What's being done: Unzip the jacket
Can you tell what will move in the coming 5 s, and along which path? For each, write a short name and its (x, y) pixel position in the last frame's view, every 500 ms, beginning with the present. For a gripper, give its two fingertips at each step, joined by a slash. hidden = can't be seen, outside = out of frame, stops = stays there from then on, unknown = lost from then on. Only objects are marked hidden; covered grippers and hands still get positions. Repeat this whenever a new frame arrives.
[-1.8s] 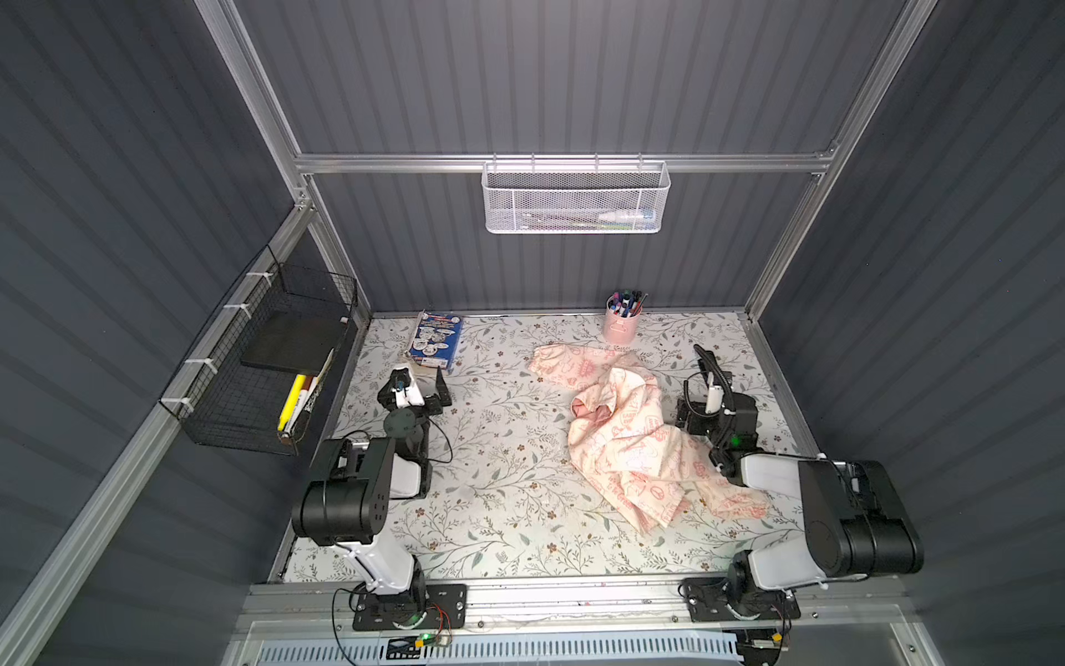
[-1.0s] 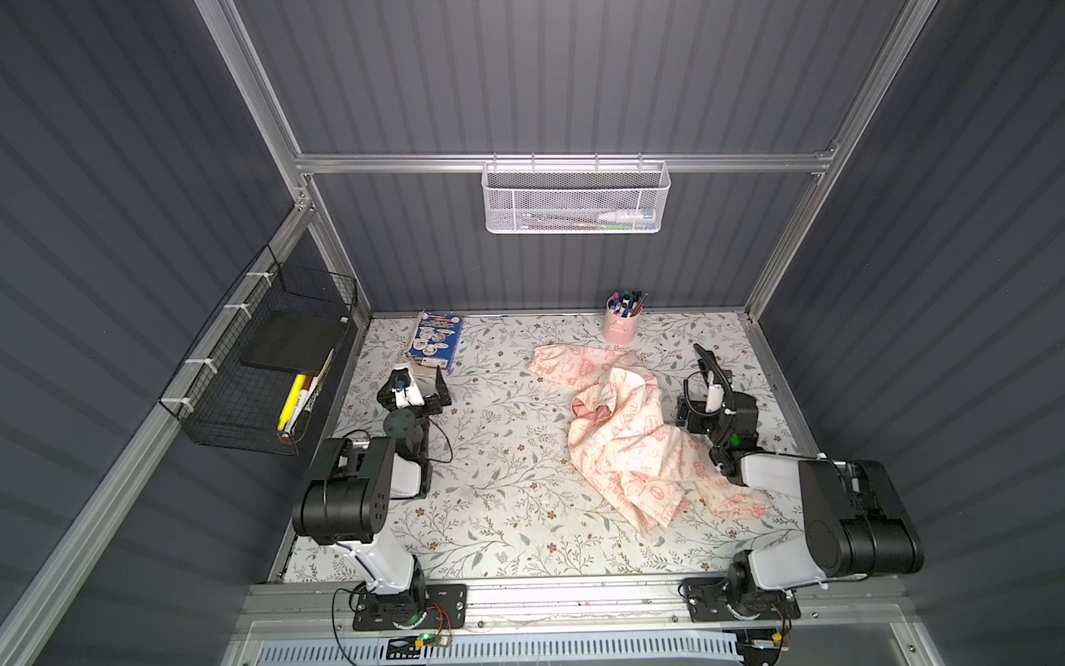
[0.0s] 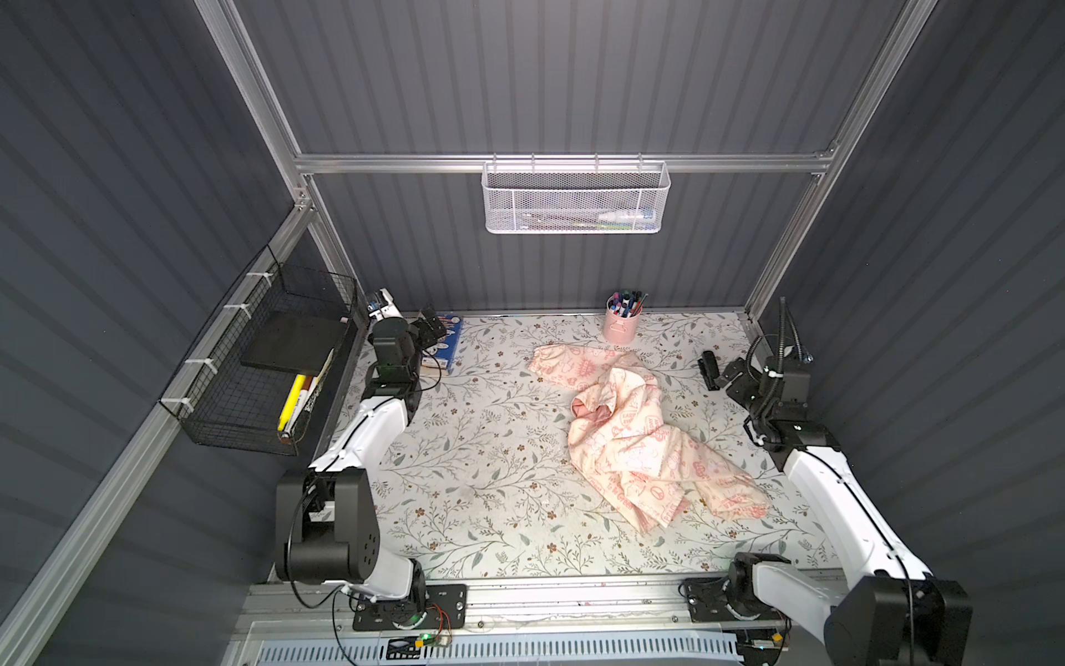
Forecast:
pink patterned hooded jacket: (636, 440) (636, 440) (636, 440) (636, 440) (636, 440) (636, 440) (636, 440) (636, 440) (636, 440) (632, 438) (578, 421)
left gripper: (416, 316)/(439, 315) (477, 321)/(485, 334) (521, 326)/(519, 348) (523, 333)/(520, 350) (529, 339)/(526, 354) (534, 344)/(532, 358) (539, 350)/(538, 363) (543, 352)/(542, 363) (541, 357)/(539, 365) (526, 349)/(527, 357) (466, 338)/(469, 347)
right gripper: (726, 375)/(740, 361) (660, 376)/(672, 360) (612, 375)/(622, 358) (595, 392)/(602, 381) (592, 399)/(598, 389) (602, 399)/(605, 387) (611, 398)/(612, 385) (616, 398)/(618, 383) (623, 399)/(625, 384) (633, 406)/(633, 391) (614, 445)/(610, 431)

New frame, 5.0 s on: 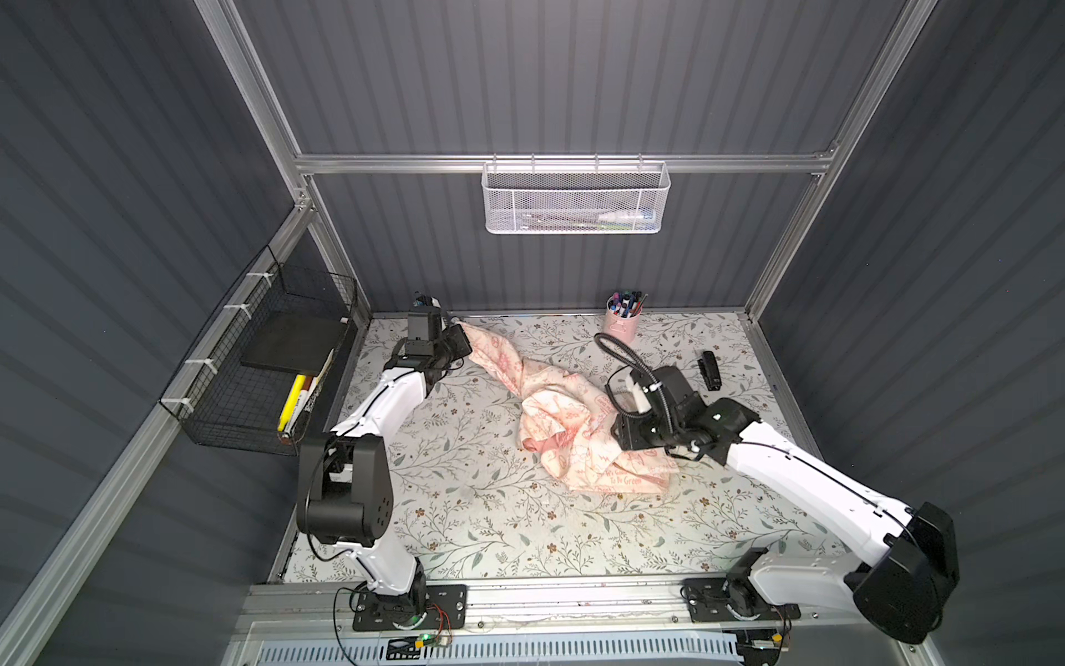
pink patterned hooded jacket: (577, 421) (590, 420) (591, 418) (597, 406) (588, 413) (589, 415) (594, 415) (594, 415) (594, 415) (591, 406) (560, 364)
left gripper: (466, 338)/(469, 346) (469, 343)/(472, 351) (469, 343)/(473, 351) (461, 330)/(466, 339) (459, 323)/(463, 333) (462, 321)/(464, 331) (466, 321)/(466, 331) (466, 321)/(466, 331) (466, 321)/(466, 331) (456, 308)/(457, 317) (419, 261)/(423, 271)
right gripper: (616, 441)/(612, 428) (589, 490)/(580, 473) (585, 483)/(577, 471) (624, 411)/(621, 399) (636, 438)/(634, 425) (605, 419)/(601, 405) (569, 380)/(563, 367) (578, 393)/(568, 382) (581, 392)/(573, 384) (589, 369)/(583, 360) (623, 306)/(618, 295)

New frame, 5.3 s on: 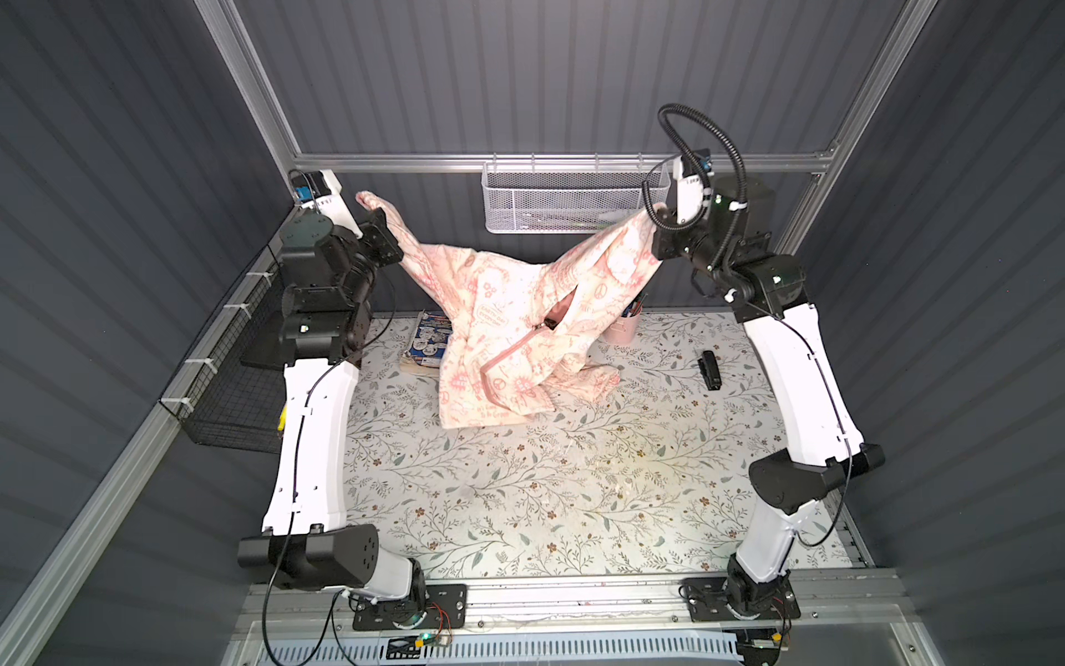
pink patterned hooded jacket: (519, 316) (549, 290) (643, 302) (612, 365) (557, 449) (557, 453) (557, 453) (558, 452) (561, 451) (569, 447) (574, 442)
left gripper: (381, 213)/(386, 225) (351, 162)/(356, 172) (350, 143)/(356, 153) (353, 146)/(359, 158) (438, 303)/(441, 311) (450, 278)/(452, 300) (517, 354)/(510, 370) (509, 375)/(505, 389) (500, 395)/(498, 405) (494, 431)/(492, 439) (510, 415)/(508, 423)
right gripper: (659, 253)/(657, 240) (741, 213)/(739, 199) (918, 232)/(917, 215) (812, 213)/(812, 199) (644, 303)/(643, 291) (663, 334)/(663, 315) (628, 446)/(626, 428) (621, 458)/(614, 447) (630, 455)/(625, 446) (644, 427)/(639, 418) (644, 408)/(639, 400)

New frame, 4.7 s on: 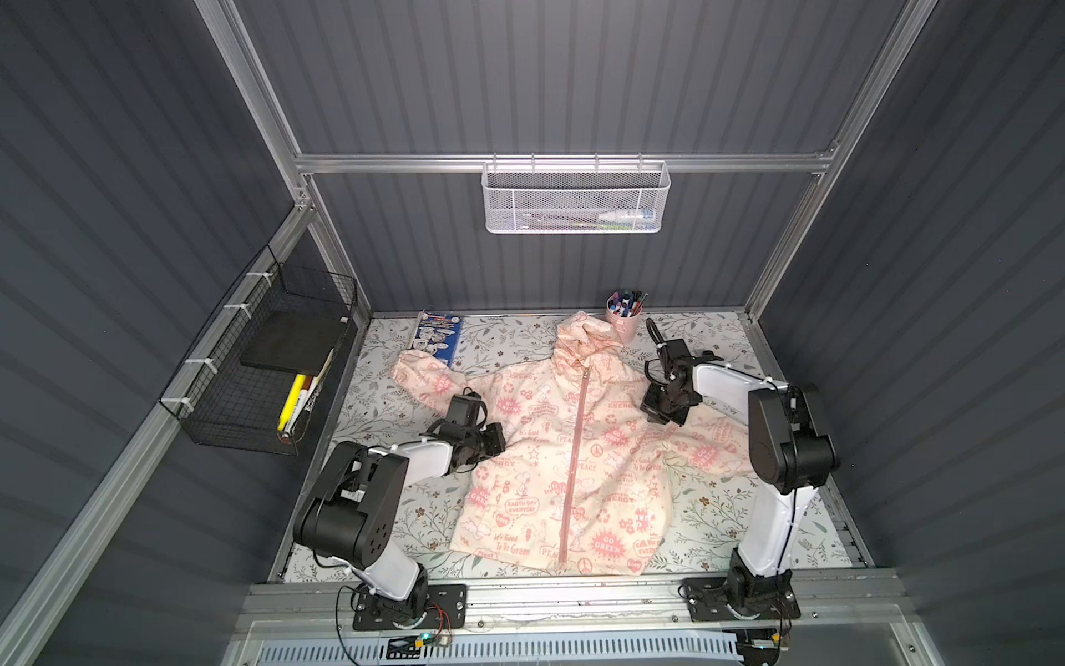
left gripper: (504, 440)/(503, 448) (516, 393)/(513, 401) (499, 400)/(497, 408) (497, 387)/(496, 398) (537, 371)/(533, 386) (590, 371)/(581, 388) (594, 379)/(586, 395) (566, 376)/(557, 393) (580, 374)/(569, 391) (587, 384)/(576, 400) (587, 394)/(578, 407)
right gripper: (649, 416)/(644, 408) (639, 401)/(634, 393) (636, 412)/(630, 404) (657, 403)/(657, 390) (695, 403)/(702, 388) (724, 420)/(727, 408) (724, 423)/(719, 413) (669, 401)/(664, 395) (658, 391)/(656, 377) (639, 383)/(640, 366) (628, 388)/(629, 374)

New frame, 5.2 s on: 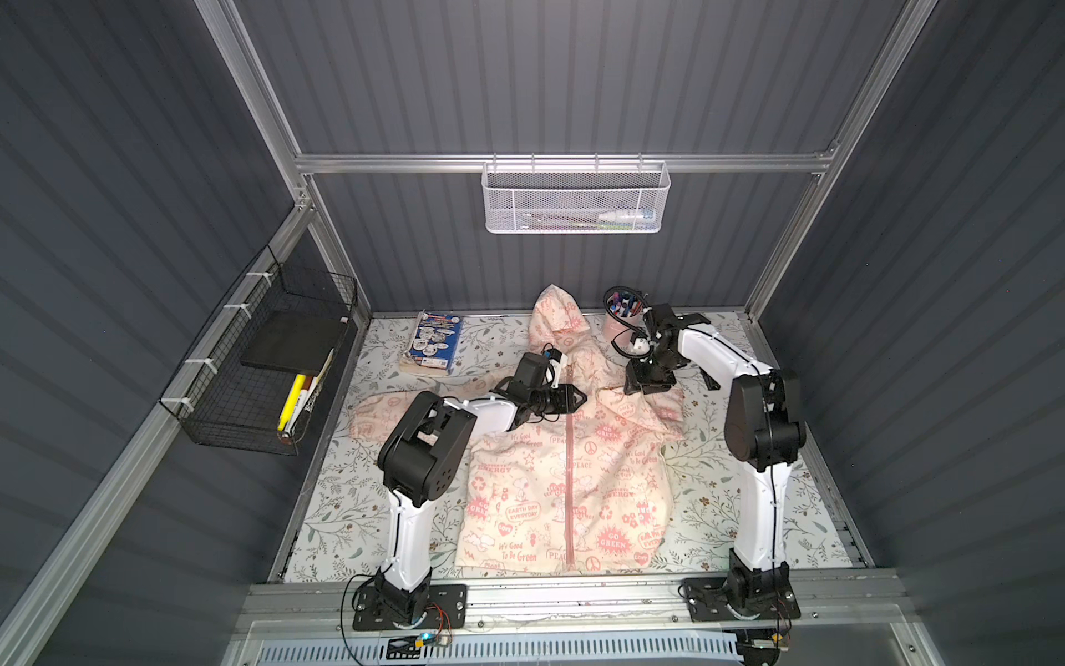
left gripper: (587, 396)/(579, 408) (580, 399)/(572, 411) (572, 400)/(565, 411) (563, 397)/(556, 407) (530, 350)/(525, 366) (470, 373)/(474, 388) (447, 384)/(452, 395) (438, 394)/(443, 404) (447, 389)/(451, 401) (462, 382)/(465, 395) (470, 382)/(473, 393)
right gripper: (627, 393)/(627, 381) (645, 392)/(643, 383) (696, 422)/(691, 414) (735, 436)/(730, 426) (733, 428)/(723, 412) (668, 414)/(660, 403) (681, 412)/(672, 400) (689, 415)/(680, 404) (698, 419)/(688, 407) (707, 423)/(697, 411) (716, 426)/(708, 415)

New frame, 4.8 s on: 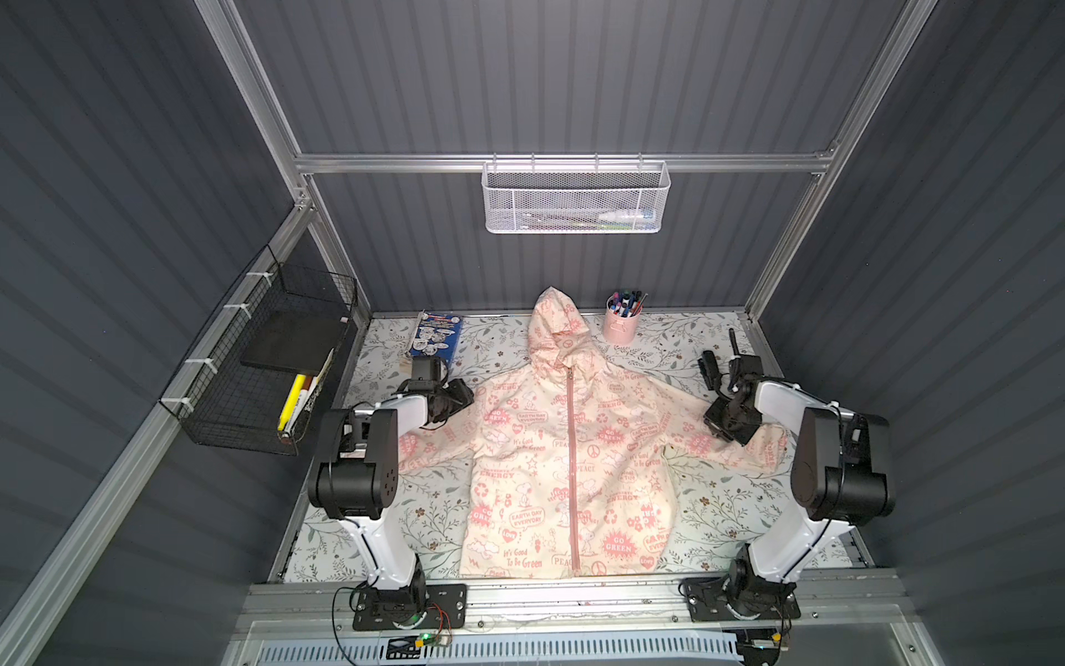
left gripper: (469, 388)/(473, 400) (471, 373)/(474, 383) (565, 370)/(558, 388) (658, 453)/(646, 468) (685, 502)/(671, 518) (691, 520)/(675, 535) (686, 524)/(676, 533) (661, 441)/(651, 455) (640, 438)/(632, 448) (620, 435)/(614, 442) (613, 426)/(606, 436)
right gripper: (714, 431)/(706, 420) (719, 419)/(711, 407) (715, 427)/(704, 413) (733, 440)/(722, 422) (738, 445)/(728, 427) (736, 447)/(726, 428) (735, 448)/(726, 430) (712, 440)/(701, 426) (671, 451)/(662, 440) (631, 462)/(623, 453) (627, 467)/(621, 459)

